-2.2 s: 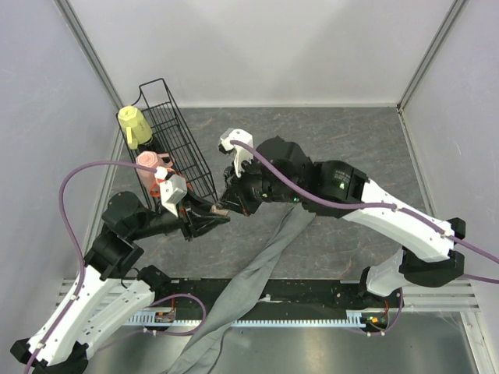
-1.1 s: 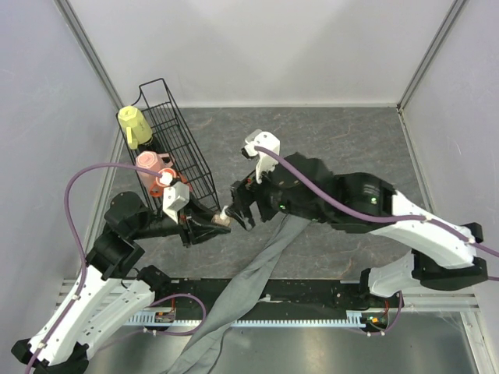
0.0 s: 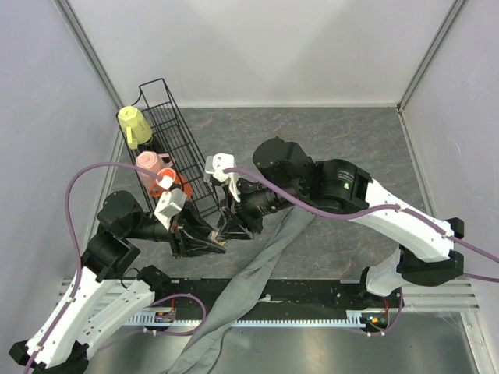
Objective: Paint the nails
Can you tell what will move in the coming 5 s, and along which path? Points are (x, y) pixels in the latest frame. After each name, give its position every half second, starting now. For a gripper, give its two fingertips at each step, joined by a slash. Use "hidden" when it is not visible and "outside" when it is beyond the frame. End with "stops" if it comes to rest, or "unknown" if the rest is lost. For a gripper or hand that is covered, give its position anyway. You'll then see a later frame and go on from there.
nail polish bottle with white cap: (219, 235) (219, 221) (222, 223) (224, 231) (220, 239) (220, 239) (213, 214) hidden (218, 241) (214, 245) (216, 239)
robot's left gripper: (227, 242)/(226, 249) (227, 226)/(228, 232) (231, 207)/(233, 213) (231, 237)/(230, 243) (227, 246)/(225, 253) (227, 247)/(225, 254) (220, 209)/(223, 215) (219, 201)/(223, 207) (223, 228)/(225, 234) (223, 255)/(220, 262) (224, 253)/(222, 260)
robot's right gripper: (217, 237)/(218, 227) (218, 218)/(219, 217) (220, 197)/(230, 195) (230, 214)/(246, 189) (225, 239)/(225, 226) (220, 237)/(220, 233) (213, 203)/(215, 200) (211, 193)/(216, 191) (217, 210)/(233, 195) (214, 251)/(216, 233) (214, 240)/(214, 240)

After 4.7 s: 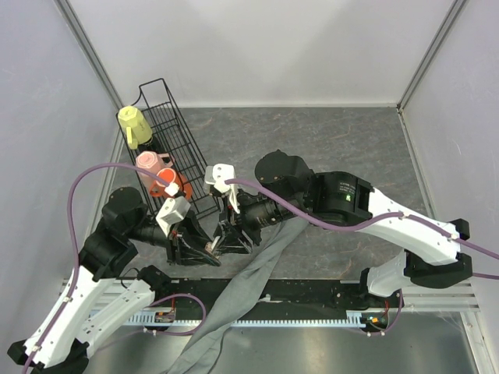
nail polish bottle with white cap: (213, 247) (217, 235) (216, 203) (220, 216) (221, 231) (220, 239) (220, 232) (219, 187) (220, 196) (222, 228) (222, 233)
robot's left gripper: (223, 255)/(221, 262) (225, 239)/(224, 246) (224, 193)/(227, 198) (225, 200)/(228, 204) (229, 243)/(227, 249) (228, 249)/(226, 255) (228, 245)/(227, 251) (223, 184)/(227, 189) (223, 190)/(227, 195) (229, 237)/(229, 243) (230, 240)/(229, 246)
robot's right gripper: (214, 251)/(215, 236) (216, 229)/(216, 229) (220, 182)/(220, 182) (212, 194)/(233, 187) (226, 238)/(230, 220) (220, 241)/(220, 233) (221, 235)/(221, 231) (222, 188)/(225, 187) (227, 195)/(239, 190) (224, 224)/(229, 205) (221, 231)/(222, 220)

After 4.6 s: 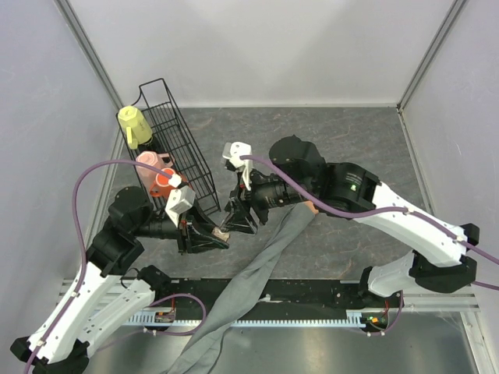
nail polish bottle with white cap: (222, 232) (222, 233) (222, 231) (220, 203) (219, 198) (221, 212) (223, 235) (225, 232) (225, 214) (221, 202) (222, 213)
robot's left gripper: (230, 238)/(229, 244) (230, 239)/(229, 246) (230, 238)/(229, 244) (224, 202)/(226, 207) (229, 196)/(232, 201) (231, 226)/(232, 232) (231, 242)/(229, 248) (232, 240)/(231, 246) (233, 225)/(233, 231) (233, 204)/(235, 209) (232, 218)/(234, 224)
robot's right gripper: (222, 227)/(226, 209) (221, 231)/(222, 220) (221, 227)/(221, 224) (216, 192)/(216, 192) (225, 185)/(226, 184) (229, 216)/(241, 198) (220, 229)/(221, 220) (222, 232)/(223, 227) (222, 217)/(224, 213) (226, 196)/(230, 195) (233, 198)/(247, 189)

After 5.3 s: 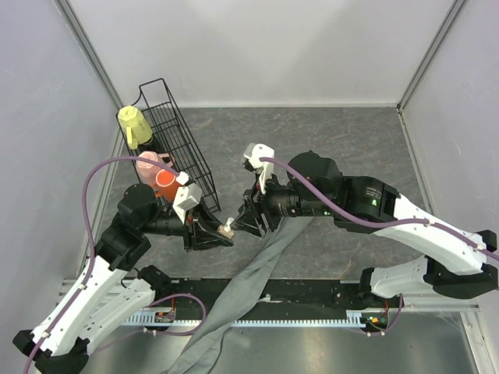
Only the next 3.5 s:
nail polish bottle with white cap: (227, 228) (226, 233) (241, 217) hidden (381, 203) stops
robot's left gripper: (234, 236)/(233, 242) (233, 241)/(232, 247) (231, 223)/(232, 242) (203, 195)/(218, 220) (198, 200)/(213, 226) (197, 200)/(212, 226) (196, 202)/(211, 228) (194, 193)/(210, 218)
robot's right gripper: (232, 224)/(239, 210) (225, 234)/(230, 220) (231, 217)/(231, 217) (351, 171)/(352, 171) (391, 200)/(391, 201) (386, 204)/(386, 204) (378, 199)/(389, 207) (372, 164)/(396, 178)

